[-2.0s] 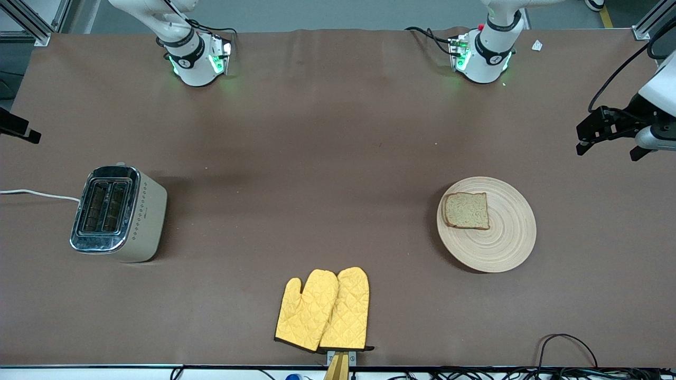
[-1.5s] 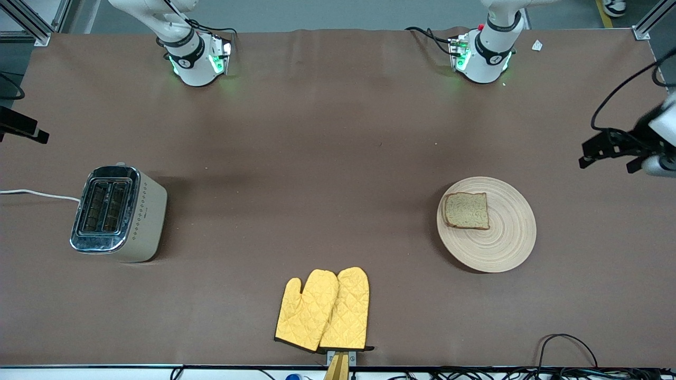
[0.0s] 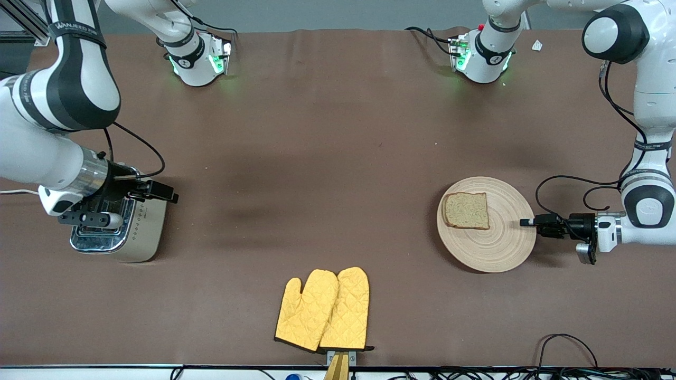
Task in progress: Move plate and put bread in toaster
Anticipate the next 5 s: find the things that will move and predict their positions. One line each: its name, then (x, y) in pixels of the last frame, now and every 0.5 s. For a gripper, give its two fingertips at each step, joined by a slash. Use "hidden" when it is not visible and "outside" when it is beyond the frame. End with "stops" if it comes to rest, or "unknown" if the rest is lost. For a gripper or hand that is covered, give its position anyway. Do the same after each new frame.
round wooden plate: (487, 224) (477, 221) (401, 216) (325, 210) (268, 206) stops
slice of bread: (467, 210) (456, 208) (382, 203) (308, 199) (253, 196) stops
robot's left gripper: (521, 224)/(525, 230) (517, 230)/(518, 231) (445, 230)/(446, 231) (324, 219)/(326, 220) (303, 211)/(304, 212) (304, 218)/(316, 220) (383, 233)/(399, 238) (459, 237)/(485, 247) (513, 210)/(555, 224) (557, 156)/(607, 165) (552, 143)/(600, 148)
robot's right gripper: (147, 199)/(176, 200) (164, 206)/(194, 207) (188, 211)/(217, 211) (194, 215)/(223, 217) (201, 224)/(228, 227) (211, 213)/(235, 216) (231, 198)/(248, 200) (224, 198)/(241, 200) (224, 196)/(241, 197) (228, 196)/(242, 197) (230, 197)/(242, 198)

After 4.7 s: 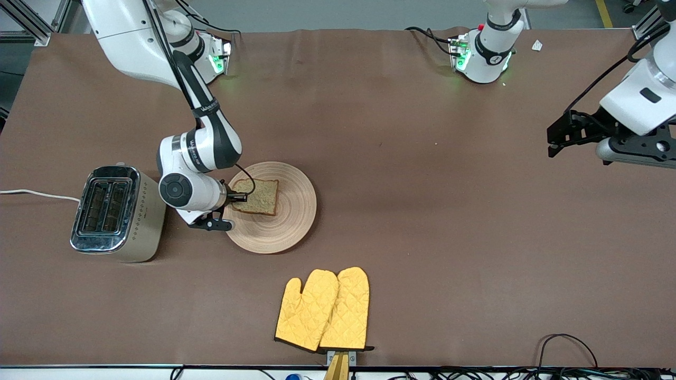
slice of bread: (255, 196) (255, 196) (250, 198) (209, 206) (146, 211) (117, 211) hidden hidden hidden hidden (113, 211)
robot's left gripper: (552, 153)/(602, 160) (559, 138)/(607, 140) (562, 140)/(608, 140) (558, 141)/(603, 141) (562, 141)/(607, 140) (557, 143)/(603, 143) stops
robot's right gripper: (229, 197)/(242, 198) (232, 197)/(241, 198) (231, 196)/(232, 196) (188, 202)/(190, 202) (126, 208)/(128, 208) (83, 202)/(85, 201) (59, 196)/(61, 196) (68, 195)/(70, 195) (79, 201)/(82, 202) (58, 202)/(96, 207) (17, 154)/(60, 164)

